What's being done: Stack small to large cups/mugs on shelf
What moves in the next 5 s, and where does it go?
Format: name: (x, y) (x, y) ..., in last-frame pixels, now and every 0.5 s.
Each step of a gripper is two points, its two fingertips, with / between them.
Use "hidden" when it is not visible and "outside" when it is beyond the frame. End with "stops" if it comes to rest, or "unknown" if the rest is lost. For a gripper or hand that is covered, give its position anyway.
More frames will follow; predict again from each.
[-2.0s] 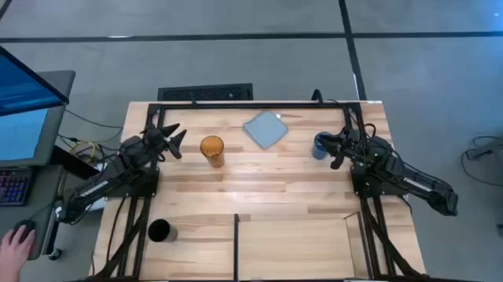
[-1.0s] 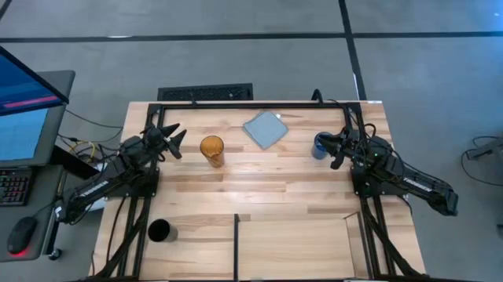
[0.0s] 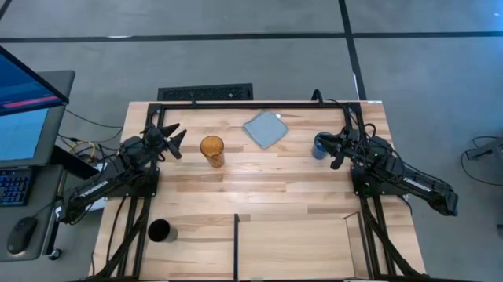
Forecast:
robot's left gripper: (181, 124)/(187, 130) (181, 124)/(187, 130) (181, 124)/(187, 130) (181, 124)/(187, 130) (181, 124)/(187, 130) (181, 124)/(187, 130) (180, 124)/(186, 129) (178, 120)/(184, 126) (176, 115)/(180, 122) (189, 114)/(194, 122) (205, 117)/(211, 124)

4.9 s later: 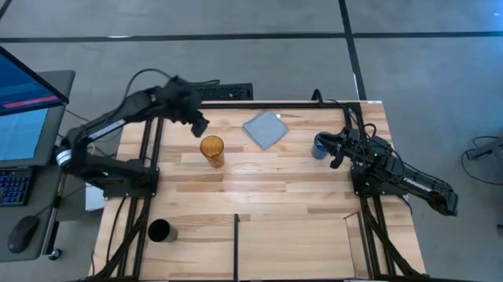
amber glass tumbler: (213, 151) (213, 151) (212, 152) (215, 159) (227, 175) (238, 191) (246, 206) (250, 222) (255, 237) (256, 243) (255, 244)
robot's left gripper: (204, 114)/(210, 121) (204, 134)/(209, 141) (207, 137)/(209, 143) (208, 141)/(208, 141) (221, 138)/(221, 139) (233, 167)/(233, 167) (253, 202)/(253, 202) (253, 224)/(253, 224) (262, 228)/(262, 228) (256, 229)/(256, 229) (256, 228)/(256, 230)

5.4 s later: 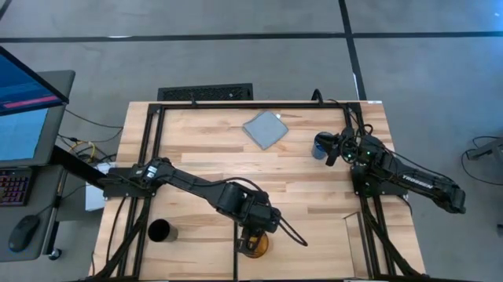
robot's left gripper: (261, 230)/(261, 232) (261, 234)/(261, 236) (267, 234)/(266, 238) (271, 236)/(270, 240) (275, 235)/(274, 239) (276, 231)/(273, 240) (269, 220)/(265, 231) (245, 151)/(245, 163) (188, 163)/(188, 174) (179, 179)/(179, 189) (166, 200)/(165, 209)

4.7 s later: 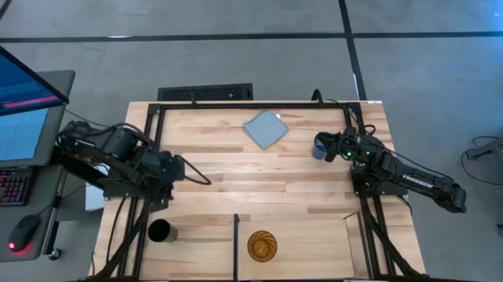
black cup: (163, 231) (163, 231) (163, 231) (163, 231) (163, 231) (163, 231) (166, 229) (173, 220) (204, 182) (244, 159) (271, 169)
robot's left gripper: (173, 190)/(173, 200) (161, 203)/(159, 212) (165, 209)/(163, 218) (166, 212)/(164, 221) (168, 215)/(167, 224) (167, 215)/(166, 223) (167, 218)/(167, 220) (172, 207)/(172, 207) (196, 172)/(196, 172) (237, 141)/(237, 141) (265, 157)/(265, 157)

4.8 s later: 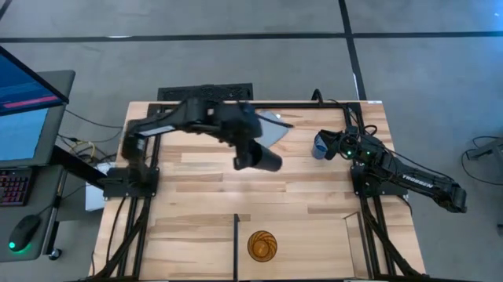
black cup: (263, 157) (281, 187) (291, 207) (295, 219) (295, 227) (295, 230) (296, 231) (295, 232) (295, 224) (289, 198) (284, 190)
robot's left gripper: (257, 145)/(257, 145) (277, 174)/(277, 174) (290, 194)/(290, 194) (292, 205)/(292, 205) (293, 210)/(293, 210) (295, 212)/(295, 212) (294, 216)/(294, 216) (295, 217)/(295, 217) (296, 208)/(296, 208) (286, 183)/(286, 183) (279, 179)/(279, 179)
robot's right gripper: (318, 133)/(320, 130) (316, 135)/(318, 133) (314, 136)/(316, 134) (324, 125)/(326, 120) (341, 122)/(342, 117) (342, 123)/(343, 118) (342, 123)/(342, 118) (340, 138)/(339, 134) (337, 146)/(336, 141) stops

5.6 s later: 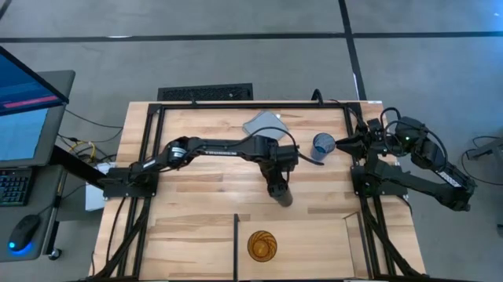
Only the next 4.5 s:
robot's left gripper: (278, 181)/(278, 181) (279, 181)/(279, 182) (285, 182)/(286, 185) (294, 178)/(296, 185) (299, 155)/(300, 164) (257, 118)/(258, 128) (209, 118)/(209, 129) (175, 104)/(181, 111) (157, 111)/(165, 114) (170, 121)/(176, 125)
robot's right gripper: (336, 147)/(335, 143) (336, 147)/(335, 143) (336, 147)/(335, 143) (336, 147)/(335, 143) (336, 147)/(335, 143) (336, 146)/(335, 141) (336, 140)/(336, 136) (336, 131)/(338, 128) (338, 125)/(340, 122) (339, 124)/(341, 121)

